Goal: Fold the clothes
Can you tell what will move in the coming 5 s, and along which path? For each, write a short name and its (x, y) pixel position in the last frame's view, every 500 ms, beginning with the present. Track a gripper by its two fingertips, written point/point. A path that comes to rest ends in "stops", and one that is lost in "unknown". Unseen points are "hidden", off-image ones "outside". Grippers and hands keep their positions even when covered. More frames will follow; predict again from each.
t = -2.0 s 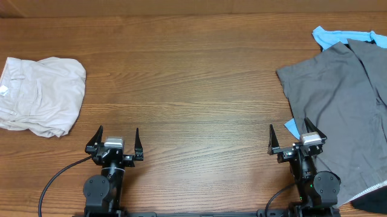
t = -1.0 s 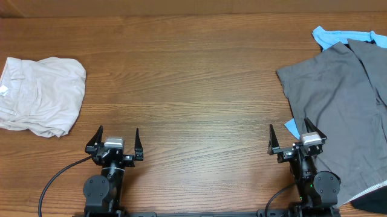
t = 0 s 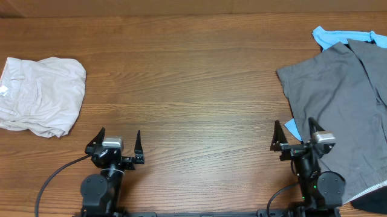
gray shorts: (345, 113) (345, 113) (345, 113) (345, 113) (341, 110) (330, 104) (322, 104) (322, 104) (322, 104) (299, 96) (253, 84)
black shirt with white logo: (363, 142) (363, 142) (363, 142) (363, 142) (356, 133) (339, 115) (328, 110) stops
light blue shirt: (349, 96) (349, 96) (349, 96) (349, 96) (348, 100) (341, 106) (336, 108) stops
robot's left gripper: (105, 129)/(138, 131) (101, 119)/(135, 121) (112, 121)/(143, 123) stops
robot's right gripper: (277, 121)/(310, 118) (277, 91)/(309, 92) (273, 92)/(301, 92) (287, 100)/(300, 101) (296, 99)/(296, 99) (269, 63)/(270, 63) (262, 64)/(275, 64) (234, 72)/(249, 70) (245, 69)/(255, 68) (239, 74)/(239, 74) (152, 55)/(177, 39)

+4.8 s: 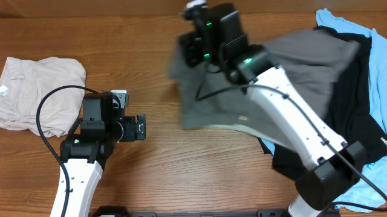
gray shorts: (265, 84) (235, 84) (234, 85) (234, 86) (207, 87) (164, 88) (157, 87) stops
black shirt with white logo: (327, 110) (327, 110) (327, 110) (327, 110) (326, 110) (325, 110) (325, 110) (327, 110) (355, 116) (364, 127) (365, 130)
light blue shirt: (336, 108) (336, 108) (336, 108) (336, 108) (336, 108) (336, 108) (336, 108) (336, 108) (354, 108) (358, 104) (358, 104)
robot's left gripper: (113, 121)/(143, 122) (113, 122)/(144, 120) (136, 131)/(159, 122) (170, 126)/(184, 120) (152, 141)/(152, 141) (63, 92)/(84, 73) (113, 98)/(139, 85) (134, 105)/(162, 97) (134, 106)/(162, 97) (133, 110)/(162, 101) (133, 112)/(161, 103)
robot's right gripper: (174, 41)/(177, 40) (224, 56)/(256, 54) (297, 61)/(325, 78) (294, 61)/(322, 78) (295, 69)/(324, 85) (295, 91)/(296, 91) (269, 96)/(269, 96) (261, 101)/(262, 101) (350, 116)/(354, 121) (311, 85)/(322, 96) (237, 82)/(256, 86)

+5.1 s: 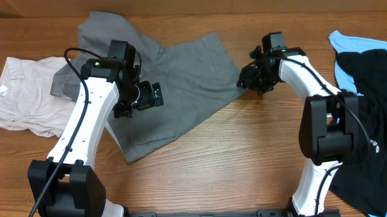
gray shorts: (154, 87) (197, 107) (194, 107) (195, 107) (195, 106) (191, 100) (189, 99) (192, 99) (193, 102) (172, 118) (172, 118)
robot's left gripper: (133, 112)/(161, 103) (131, 115)/(160, 106) (127, 115)/(157, 106) (130, 102)/(132, 101) (130, 102)/(130, 102) (110, 76)/(111, 76) (105, 71)/(105, 71) (128, 100)/(146, 92) (140, 130)/(159, 124) (112, 159)/(132, 153) (104, 161)/(125, 156)
robot's right gripper: (239, 85)/(250, 87) (291, 128)/(291, 128) (268, 136)/(269, 136) (290, 131)/(291, 131) (294, 130)/(295, 130) (284, 129)/(284, 130) (281, 130)/(285, 131) (262, 74)/(283, 81) (217, 41)/(233, 39) (194, 61)/(208, 59) (172, 74)/(182, 71)

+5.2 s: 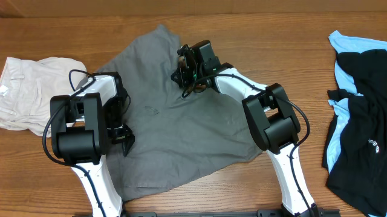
gray shorts: (172, 119) (183, 108) (187, 104) (187, 104) (187, 104) (187, 104) (191, 103) (197, 102) stops
robot's left gripper: (104, 161)/(125, 156) (110, 144)/(128, 138) (117, 127)/(136, 120) (117, 127)/(136, 120) (117, 127)/(136, 120) (117, 127)/(136, 120) (117, 127)/(136, 120) (124, 125)/(142, 117) (123, 126)/(142, 119) (101, 116)/(130, 104) (110, 141)/(138, 131)
robot's right gripper: (174, 78)/(174, 78) (207, 60)/(207, 60) (238, 60)/(255, 60) (243, 79)/(254, 82) (210, 74)/(226, 73) (217, 66)/(236, 66) (221, 63)/(222, 63) (277, 58)/(290, 58) (273, 82)/(292, 84) (287, 84)/(311, 100) (281, 105)/(305, 122)

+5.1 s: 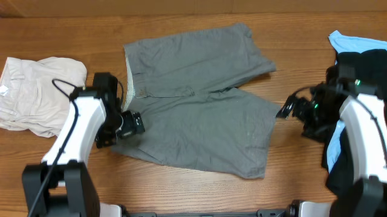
gray shorts: (197, 102) (197, 102) (198, 102) (198, 102) (198, 103) (201, 99) (207, 92) (202, 91) (193, 90) (192, 90) (190, 89)
robot's left gripper: (113, 144)/(141, 133) (117, 158)/(142, 144) (117, 159)/(137, 144) (126, 153)/(127, 151) (129, 160)/(130, 160) (130, 152)/(130, 151) (128, 145)/(128, 145) (122, 122)/(122, 122) (119, 105)/(120, 104) (109, 100)/(123, 88) (97, 80)/(120, 65)
robot's right gripper: (277, 117)/(301, 133) (265, 134)/(289, 151) (256, 154)/(275, 178) (254, 168)/(267, 186) (260, 170)/(260, 170) (287, 128)/(287, 128) (311, 86)/(311, 86) (276, 43)/(276, 43) (252, 37)/(252, 37) (246, 27)/(267, 32) (270, 56)/(293, 67)

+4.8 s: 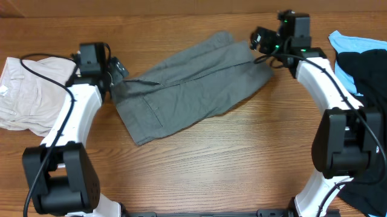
gray shorts: (190, 89) (190, 89) (190, 89) (198, 96) (206, 102) (208, 103) stops
robot's left gripper: (94, 83)/(117, 67) (124, 99)/(143, 88) (136, 124)/(156, 115) (128, 118)/(151, 109) (127, 114)/(150, 105) (127, 114)/(151, 106) (126, 116)/(151, 107) (126, 116)/(151, 108) (126, 116)/(151, 108) (126, 116)/(151, 108) (115, 120)/(142, 109)
robot's right gripper: (255, 40)/(279, 48) (259, 70)/(281, 79) (249, 71)/(267, 76) (264, 93)/(265, 93) (268, 117)/(275, 121) (275, 91)/(293, 101) (267, 96)/(281, 102) (265, 97)/(275, 101) (267, 98)/(267, 98) (257, 51)/(271, 55) (263, 77)/(276, 83)

